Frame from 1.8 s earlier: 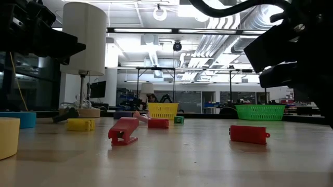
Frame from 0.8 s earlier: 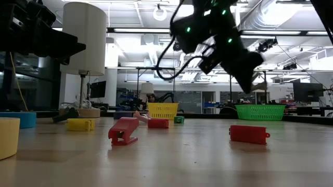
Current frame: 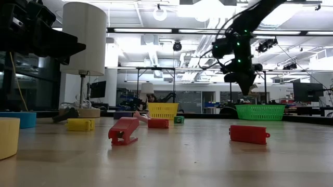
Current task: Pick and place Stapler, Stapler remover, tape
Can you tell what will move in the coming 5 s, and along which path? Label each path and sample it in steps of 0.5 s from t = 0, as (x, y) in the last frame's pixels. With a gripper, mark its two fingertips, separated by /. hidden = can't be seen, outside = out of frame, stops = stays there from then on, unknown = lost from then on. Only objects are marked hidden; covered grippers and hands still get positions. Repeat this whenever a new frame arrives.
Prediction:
clear tape roll: (250, 89) (256, 95) hidden hidden hidden hidden hidden hidden hidden hidden hidden
robot's right gripper: (247, 95)/(248, 94) (251, 97)/(252, 96) (252, 98)/(254, 97) (244, 98)/(247, 98) (229, 96)/(231, 96) (222, 89)/(223, 89) (234, 107)/(236, 106) (265, 93)/(265, 95) (331, 152)/(328, 151) outside/(325, 165) (278, 148)/(270, 143)

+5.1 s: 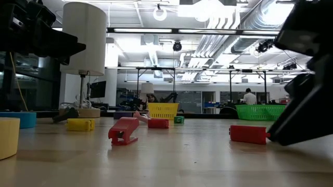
red staple remover: (249, 135) (249, 135) (248, 134) (248, 133) (248, 133) (248, 132) (215, 109) (184, 90) (173, 87) (166, 87) (161, 95)
robot's right gripper: (268, 147)/(263, 142) (251, 144)/(249, 140) (238, 142)/(241, 138) (260, 159)/(256, 150) (272, 162)/(265, 154) (271, 160)/(267, 155) (228, 118)/(228, 117) (183, 90)/(184, 90) (175, 80)/(176, 80) (167, 86)/(168, 86) (161, 94)/(162, 94)

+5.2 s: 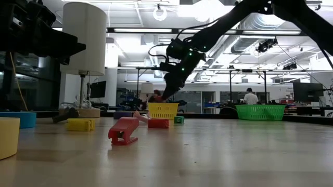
green staple remover: (179, 119) (179, 119) (179, 119) (179, 119) (179, 119) (179, 119) (179, 119) (180, 119) (172, 110) (164, 101) (158, 94)
robot's right gripper: (162, 99)/(163, 98) (166, 102)/(167, 101) (172, 98)/(172, 97) (177, 101)/(172, 99) (181, 102)/(174, 100) (183, 107)/(175, 106) (187, 118)/(178, 117) (184, 123)/(177, 121) (180, 122)/(177, 122) (168, 104)/(166, 103) (158, 95)/(157, 94)

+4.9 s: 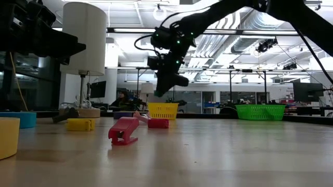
robot's left gripper: (84, 49)/(77, 43) (84, 49)/(77, 43) (84, 49)/(77, 43) (84, 49)/(77, 43) (84, 49)/(77, 43) (85, 49)/(78, 42) (90, 52)/(87, 47) (109, 60)/(108, 57) (125, 81)/(128, 80) (124, 105)/(125, 107) (121, 108)/(118, 110)
robot's right gripper: (158, 96)/(157, 94) (159, 94)/(160, 94) (161, 94)/(162, 95) (163, 96)/(164, 96) (165, 88)/(167, 89) (183, 67)/(184, 69) (197, 50)/(197, 52) (191, 37)/(191, 40) (208, 57)/(207, 59) (228, 71)/(226, 73) (232, 69)/(229, 72)

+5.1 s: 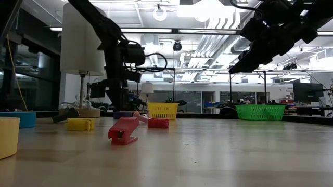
purple tape roll: (123, 115) (123, 115) (123, 115) (118, 115) (140, 98) (170, 50) (182, 38) (184, 34) (186, 32) stops
robot's left gripper: (119, 109)/(117, 110) (120, 109)/(117, 110) (119, 119)/(117, 120) (115, 120)/(115, 120) (139, 102)/(138, 101) (170, 51)/(169, 50) (183, 37)/(181, 37) (184, 35)/(183, 34) (188, 28)/(187, 27) (190, 28)/(188, 27) (190, 32)/(189, 31)
robot's right gripper: (232, 69)/(229, 72) (233, 70)/(229, 72) (232, 69)/(229, 72) (232, 69)/(229, 72) (224, 64)/(221, 68) (203, 68)/(202, 69) (189, 50)/(190, 51) (188, 39)/(190, 40) (189, 32)/(191, 34) stops

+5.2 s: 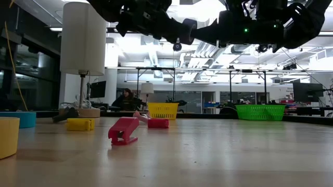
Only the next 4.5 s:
purple tape roll: (187, 32) (192, 42) (214, 52) (269, 48) (326, 34) hidden hidden hidden hidden hidden
robot's left gripper: (191, 33)/(188, 31) (179, 50)/(176, 47) (161, 65)/(157, 62) (151, 67)/(147, 64) (150, 60)/(144, 57) (148, 60)/(140, 56) stops
robot's right gripper: (189, 33)/(190, 33) (190, 46)/(191, 46) (206, 56)/(206, 56) (267, 55)/(267, 55) outside outside outside outside outside outside

